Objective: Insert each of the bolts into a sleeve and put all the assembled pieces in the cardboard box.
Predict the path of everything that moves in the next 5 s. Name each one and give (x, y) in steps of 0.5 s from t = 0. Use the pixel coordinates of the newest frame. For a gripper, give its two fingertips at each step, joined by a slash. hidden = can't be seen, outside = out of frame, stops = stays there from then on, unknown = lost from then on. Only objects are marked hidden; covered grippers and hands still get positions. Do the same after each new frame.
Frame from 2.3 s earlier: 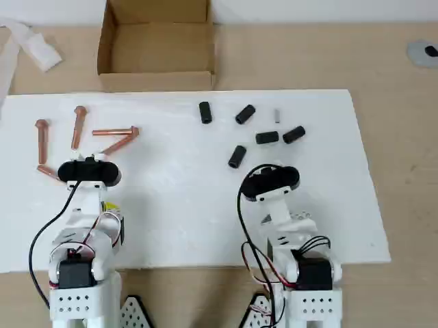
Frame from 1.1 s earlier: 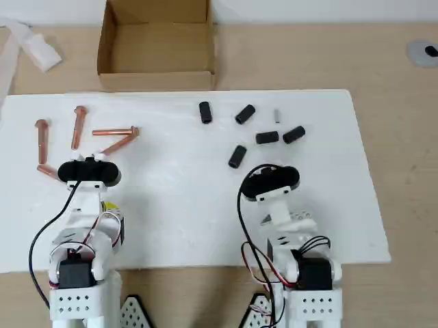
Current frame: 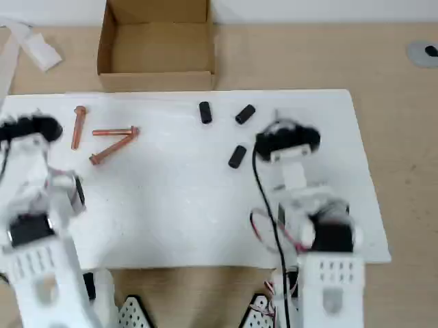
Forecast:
copper bolt: hidden (42, 141) (42, 141) (42, 141) (44, 140) (45, 139) (46, 138) hidden (34, 135) (36, 136) (37, 140)
left gripper: (42, 171)/(53, 169) (24, 137)/(47, 133) (28, 137)/(49, 131) (29, 135)/(49, 130) (33, 135)/(49, 131) (38, 135)/(49, 132) (41, 135)/(49, 133) (36, 132)/(44, 129) (31, 132)/(39, 129) (31, 135)/(40, 132) (32, 138)/(42, 135)
right gripper: (284, 173)/(293, 172) (263, 136)/(272, 133) (246, 138)/(256, 135) (246, 138)/(256, 135) (246, 138)/(256, 135) (246, 138)/(256, 135) (244, 137)/(254, 133) (222, 119)/(237, 113) (204, 106)/(221, 99) (196, 108)/(215, 100) (194, 113)/(212, 106)

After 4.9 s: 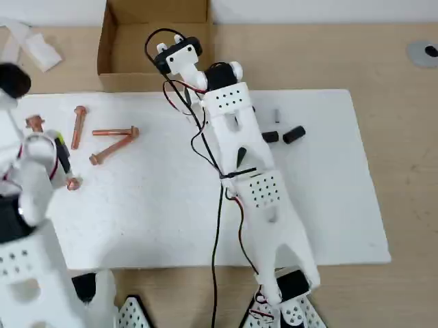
copper bolt: (38, 138) (32, 147) (32, 148) (32, 148) (32, 148) (33, 158) (33, 160) (73, 144) (105, 130) (117, 125) (133, 127)
black sleeve: hidden hidden hidden hidden hidden hidden hidden hidden (249, 153) (201, 151) (172, 166)
left gripper: (34, 137)/(42, 134) (26, 144)/(38, 141) (26, 145)/(38, 141) (26, 145)/(38, 141) (26, 145)/(38, 141) (25, 155)/(38, 149) (25, 156)/(38, 148) (65, 140)/(79, 133) (95, 123)/(113, 117) (103, 117)/(126, 109) (119, 120)/(142, 114)
right gripper: (193, 113)/(211, 105) (198, 113)/(216, 108) (199, 113)/(213, 109) (201, 113)/(212, 110) (204, 110)/(216, 106) (221, 87)/(233, 83) (257, 97)/(271, 93) (263, 139)/(279, 134) (241, 157)/(257, 150) (193, 155)/(209, 144) (165, 171)/(180, 158)

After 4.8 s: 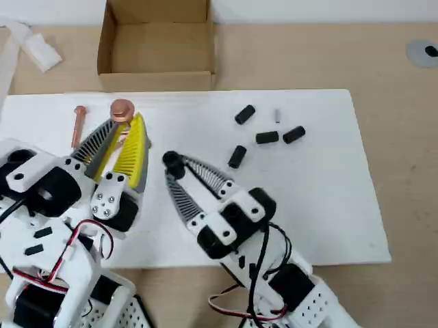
copper bolt: (129, 128) (140, 127) (150, 126) (158, 126) (163, 128) (163, 133) (167, 149) (173, 168) (185, 110) (200, 38) hidden
black sleeve: (174, 165) (170, 169) (169, 171) (175, 166) (176, 168) (175, 168) (176, 169) (177, 170) (187, 114) (200, 45) hidden
left gripper: (116, 120)/(139, 113) (125, 120)/(147, 114) (135, 119)/(155, 115) (144, 116)/(164, 114) (150, 117)/(169, 115) (150, 122)/(169, 120) (151, 131)/(175, 131) (150, 139)/(182, 142) (114, 138)/(146, 140) (73, 135)/(102, 137) (72, 136)/(98, 137)
right gripper: (166, 169)/(182, 156) (163, 173)/(178, 160) (161, 176)/(176, 162) (167, 172)/(182, 158) (168, 173)/(183, 158) (168, 172)/(182, 158) (169, 173)/(183, 159) (169, 174)/(185, 160) (179, 118)/(194, 107) (191, 48)/(207, 41) (186, 52)/(201, 47)

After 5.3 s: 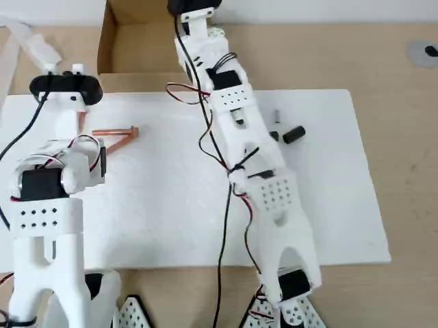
copper bolt: (78, 127) (78, 127) (78, 127) (78, 127) (78, 127) (78, 127) (79, 127) hidden (75, 116) (78, 129) (80, 141)
left gripper: (71, 137)/(96, 138) (71, 137)/(96, 138) (67, 134)/(91, 136) (63, 126)/(86, 127) (63, 117)/(83, 117) (69, 122)/(87, 122) (74, 123)/(87, 123) (75, 119)/(84, 119) (72, 113)/(81, 113) (74, 126)/(83, 126) (75, 139)/(85, 139)
right gripper: (183, 55)/(196, 51) (186, 71)/(199, 67) (185, 69)/(203, 64) (185, 66)/(207, 60) (187, 64)/(209, 58) (187, 64)/(209, 58) (187, 64)/(209, 58) (191, 63)/(213, 57) (223, 69)/(244, 70) (234, 95)/(255, 101) (231, 120)/(250, 126)

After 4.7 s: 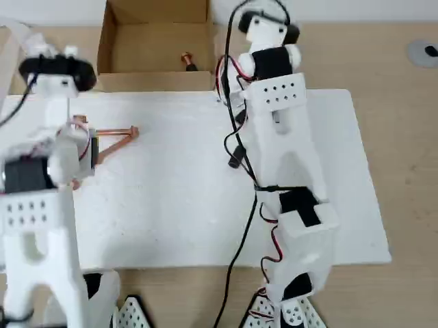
copper bolt: (80, 136) (80, 143) (80, 146) (80, 146) (80, 146) (80, 146) (80, 146) (80, 146) (78, 147) (67, 149) (63, 148)
left gripper: (75, 133)/(85, 133) (75, 142)/(85, 142) (75, 146)/(86, 146) (75, 146)/(86, 146) (75, 146)/(86, 146) (75, 146)/(86, 146) (75, 146)/(86, 146) (75, 146)/(86, 146) (73, 146)/(83, 145) (61, 146)/(72, 144) (55, 142)/(67, 137)
right gripper: (233, 106)/(253, 113) (230, 126)/(249, 132) (222, 142)/(242, 147) (220, 148)/(239, 153) (222, 151)/(241, 155) (225, 153)/(242, 157) (227, 153)/(243, 158) (227, 153)/(239, 155) (223, 149)/(235, 151) (203, 131)/(215, 131) (207, 150)/(221, 145)

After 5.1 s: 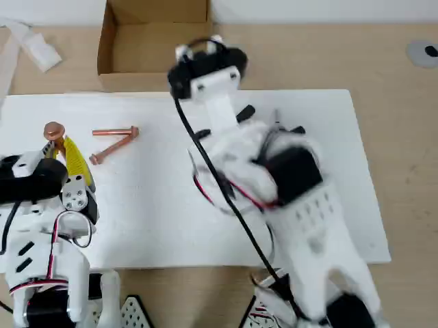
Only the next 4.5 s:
copper bolt: (63, 148) (60, 145) (99, 143) (137, 141) (168, 140) (168, 140) (169, 141) (167, 140) (158, 135) (164, 138)
black sleeve: hidden (207, 156) (197, 159) (188, 163) (180, 166) (181, 165) stops
left gripper: (54, 141)/(66, 136) (51, 139)/(64, 133) (89, 136)/(103, 132) (127, 132)/(141, 130) (157, 129)/(172, 129) (157, 130)/(173, 130) (157, 131)/(173, 131) (156, 130)/(172, 130) (147, 125)/(164, 125) (152, 127)/(168, 128)
right gripper: (209, 155)/(223, 150) (199, 159)/(214, 151) (189, 162)/(204, 153) (180, 166)/(194, 154) (172, 168)/(186, 156) (173, 167)/(187, 154) stops

